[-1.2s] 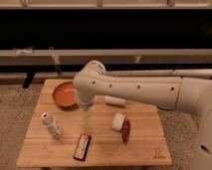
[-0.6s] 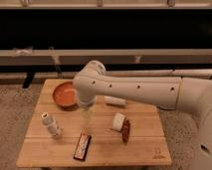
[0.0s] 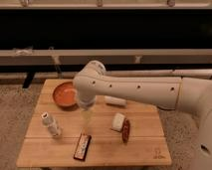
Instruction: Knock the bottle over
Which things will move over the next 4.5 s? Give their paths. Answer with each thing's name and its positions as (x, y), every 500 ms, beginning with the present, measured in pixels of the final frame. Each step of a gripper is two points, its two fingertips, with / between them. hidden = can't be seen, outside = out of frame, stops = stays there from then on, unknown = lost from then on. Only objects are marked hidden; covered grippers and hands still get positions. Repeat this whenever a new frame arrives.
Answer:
white bottle: (52, 125) (52, 125) (52, 125) (52, 125) (52, 125) (52, 125) (52, 125) hidden hidden (61, 117)
robot's right gripper: (87, 122)/(75, 101) (87, 122)/(75, 101) (87, 122)/(75, 101) (87, 120)/(75, 99) (77, 120)/(62, 102) (57, 127)/(36, 111) (51, 135)/(27, 122) (56, 143)/(32, 132) (62, 140)/(40, 129) (69, 130)/(50, 117)

